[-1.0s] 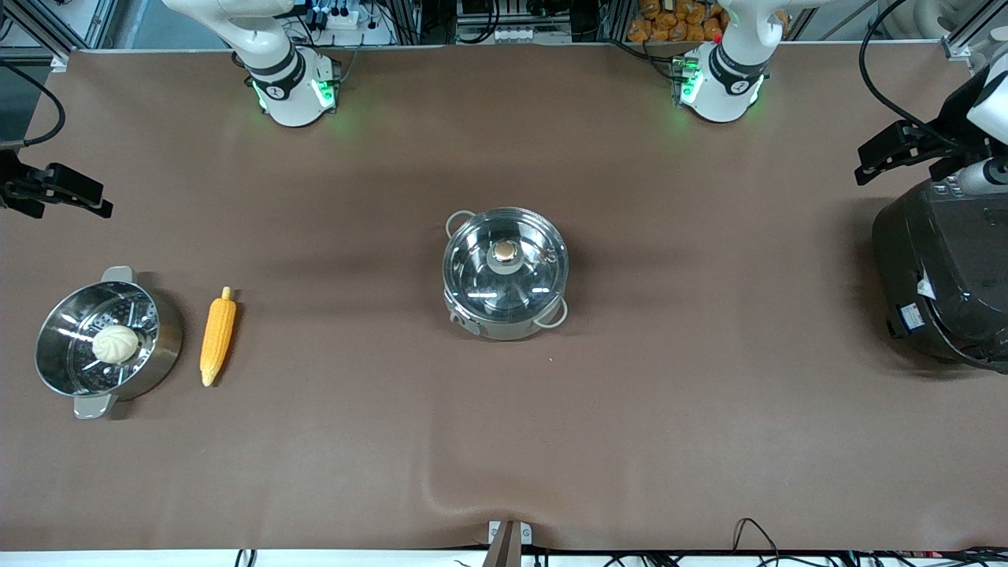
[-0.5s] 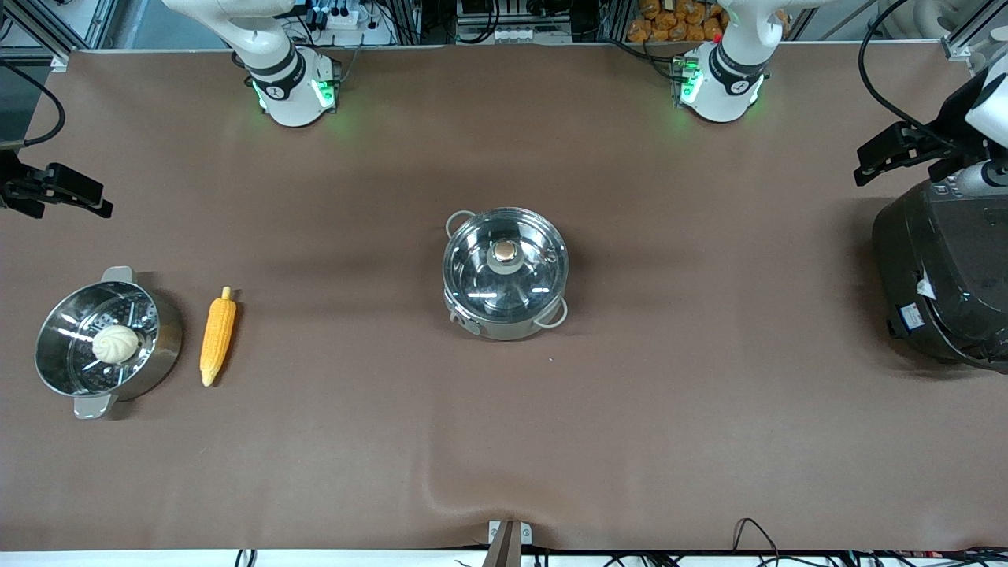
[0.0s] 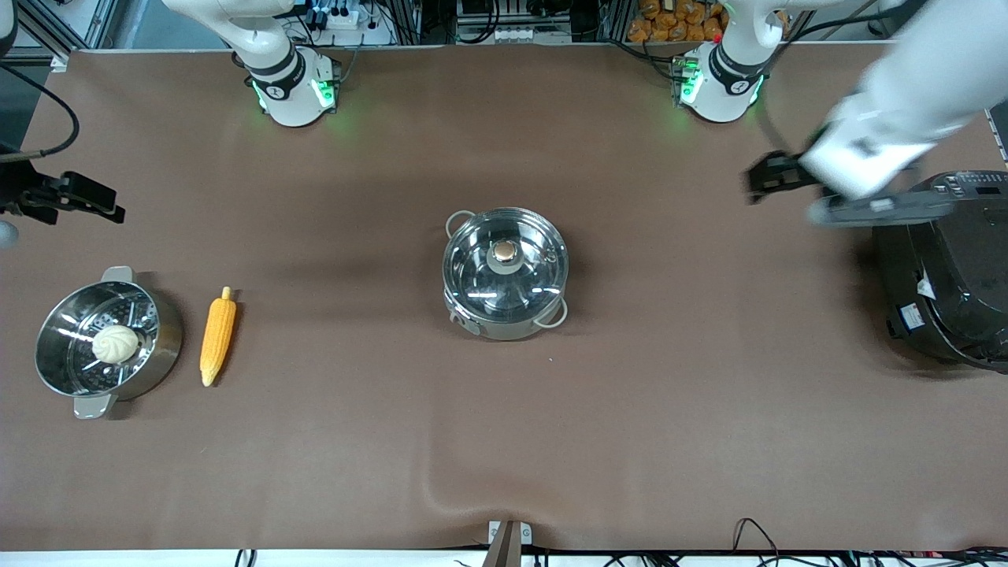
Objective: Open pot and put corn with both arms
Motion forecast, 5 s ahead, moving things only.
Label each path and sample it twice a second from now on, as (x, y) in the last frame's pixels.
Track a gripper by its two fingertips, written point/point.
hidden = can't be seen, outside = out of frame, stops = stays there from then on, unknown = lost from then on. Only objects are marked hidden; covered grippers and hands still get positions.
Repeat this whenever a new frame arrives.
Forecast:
glass pot lid: (506, 261) (506, 261) (506, 261) (506, 261) (506, 261) (506, 261) (506, 261) (506, 262) (519, 271) (624, 277) (730, 282)
robot's left gripper: (754, 200)/(818, 197) (585, 224)/(638, 210) (492, 251)/(531, 223) (489, 262)/(523, 231) (489, 266)/(522, 235) (490, 268)/(523, 237) (493, 269)/(521, 243) (496, 268)/(513, 251) (510, 273)/(529, 256) (641, 265)/(667, 250) (764, 286)/(791, 276)
robot's right gripper: (59, 219)/(121, 218) (93, 237)/(149, 236) (123, 258)/(175, 256) (146, 287)/(196, 284) (180, 311)/(227, 308) (160, 311)/(207, 311) (163, 333)/(206, 334) (190, 335)/(230, 336) (199, 331)/(238, 331) (211, 332)/(234, 332) (216, 334)/(225, 334)

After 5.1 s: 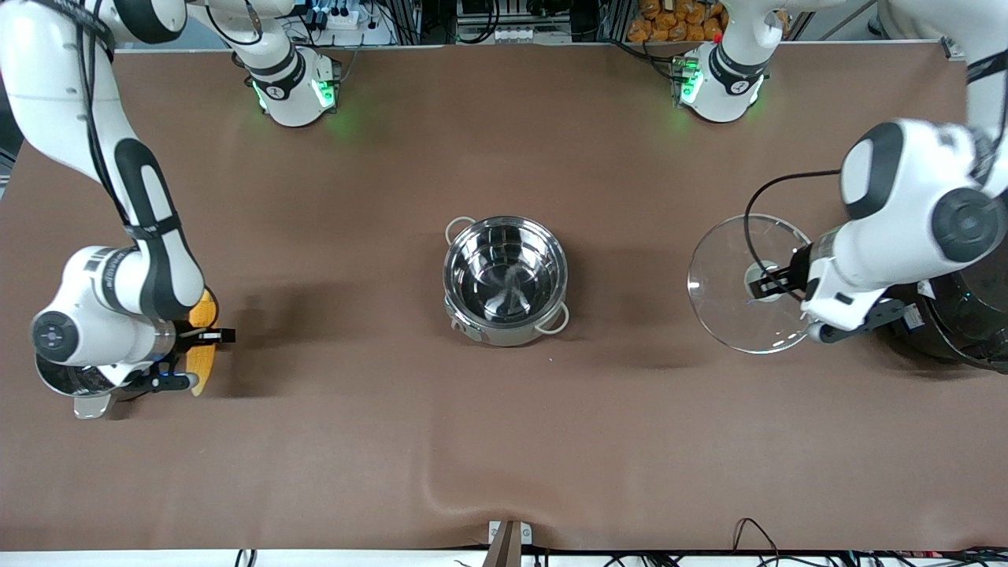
glass pot lid: (758, 283) (764, 298) (761, 300) (745, 304) stops
yellow corn cob: (202, 342) (214, 340) (330, 322) (447, 295) (488, 284) (502, 274) stops
robot's left gripper: (755, 291)/(780, 282) (763, 306)/(785, 299) (761, 302)/(782, 296) (742, 305)/(763, 300) (734, 311)/(764, 306) (781, 309)/(830, 300) (851, 236)/(915, 223) (857, 216)/(922, 203) (863, 203)/(930, 189) stops
robot's right gripper: (215, 337)/(217, 337) (214, 337)/(215, 337) (333, 319)/(334, 319) (450, 299)/(451, 298) (478, 301)/(479, 301) (491, 288)/(492, 288) (490, 290)/(499, 275) (484, 295)/(506, 264) (437, 294)/(475, 264) (303, 317)/(358, 296) (181, 285)/(242, 272)

